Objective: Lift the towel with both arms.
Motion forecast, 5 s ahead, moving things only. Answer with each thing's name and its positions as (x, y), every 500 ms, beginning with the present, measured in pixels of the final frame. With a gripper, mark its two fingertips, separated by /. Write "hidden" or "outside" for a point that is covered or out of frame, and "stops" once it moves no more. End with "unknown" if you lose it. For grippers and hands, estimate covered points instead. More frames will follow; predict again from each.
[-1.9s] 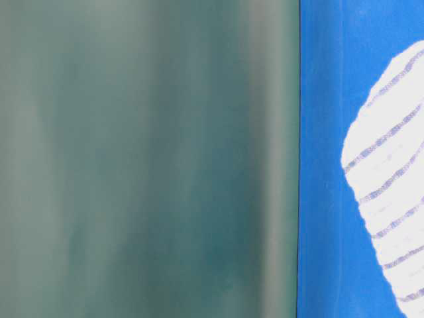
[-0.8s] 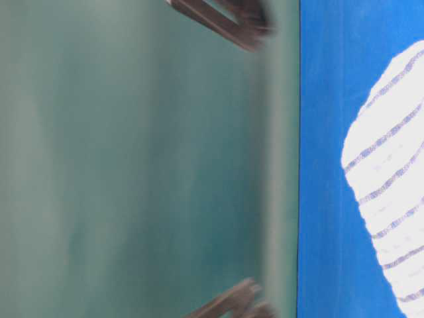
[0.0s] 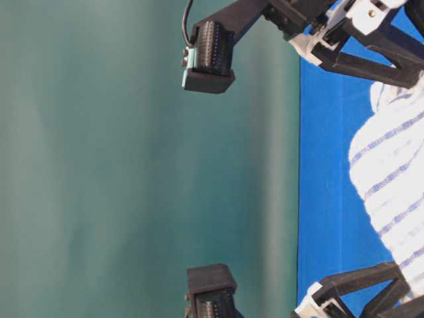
white towel with blue stripes: (395, 178) (394, 174) (300, 182) (94, 189) (89, 162) (200, 153) (388, 166) stops
left gripper: (405, 273)/(423, 301) (417, 273)/(423, 272) (271, 252)/(275, 253) (60, 264)/(64, 266) outside outside (66, 253)/(73, 258) (216, 217)/(240, 226) (358, 192)/(394, 206) (422, 197)/(423, 228) (423, 211)/(423, 215)
right gripper: (415, 81)/(423, 66) (416, 83)/(423, 79) (256, 102)/(262, 99) (51, 111)/(56, 108) outside outside outside outside (355, 75)/(383, 64) (414, 66)/(423, 50) (415, 81)/(421, 78)

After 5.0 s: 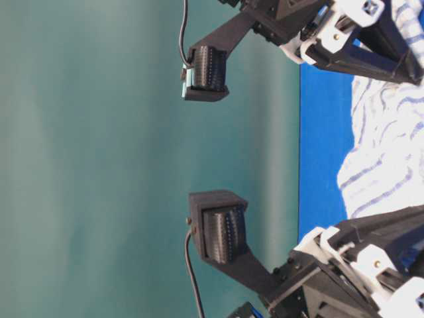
white towel with blue stripes: (388, 166) (386, 166) (256, 184) (123, 204) (93, 215) (98, 213) (302, 183) (395, 169) stops
left gripper: (423, 211)/(423, 215) (400, 220)/(404, 225) (184, 256)/(188, 259) outside outside outside (48, 281)/(54, 286) (162, 282)/(179, 299) (344, 281)/(385, 310) (421, 289)/(423, 317) (420, 282)/(423, 292)
right gripper: (415, 81)/(421, 78) (394, 83)/(399, 79) (185, 101)/(190, 98) outside outside outside (26, 119)/(33, 115) (131, 110)/(140, 105) (307, 96)/(328, 91) (400, 94)/(422, 86) (417, 99)/(423, 95)

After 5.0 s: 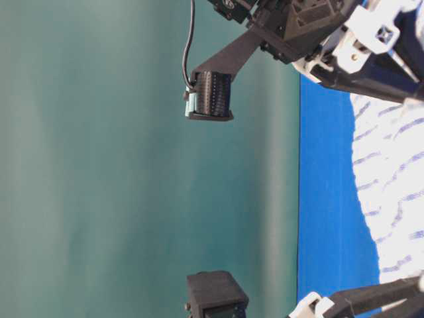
white towel with blue stripes: (395, 169) (381, 170) (277, 177) (102, 190) (25, 225) (28, 228) (240, 213) (383, 202) stops
left gripper: (420, 282)/(423, 292) (386, 298)/(395, 303) (241, 278)/(245, 283) (86, 283)/(91, 287) outside outside outside (128, 283)/(137, 297) (313, 278)/(331, 307) (410, 276)/(423, 309) (420, 280)/(423, 308)
right gripper: (417, 99)/(423, 95) (388, 104)/(393, 101) (221, 122)/(226, 118) (62, 123)/(67, 120) outside outside outside (108, 119)/(117, 113) (291, 117)/(311, 111) (392, 120)/(410, 111) (423, 124)/(423, 111)

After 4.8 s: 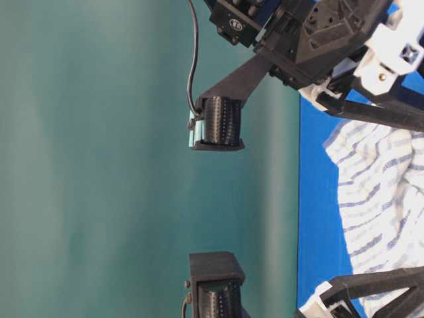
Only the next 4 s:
white towel with blue stripes: (383, 202) (383, 201) (382, 200) (256, 199) (132, 199) (83, 202) (198, 233) (312, 264) (379, 282)
left gripper: (423, 274)/(423, 308) (415, 287)/(422, 307) (406, 299)/(420, 306) (213, 304)/(222, 309) (23, 308)/(28, 311) outside outside outside outside
right gripper: (423, 125)/(423, 109) (422, 123)/(423, 112) (419, 121)/(422, 115) (218, 119)/(222, 115) (20, 118)/(26, 114) outside outside outside outside

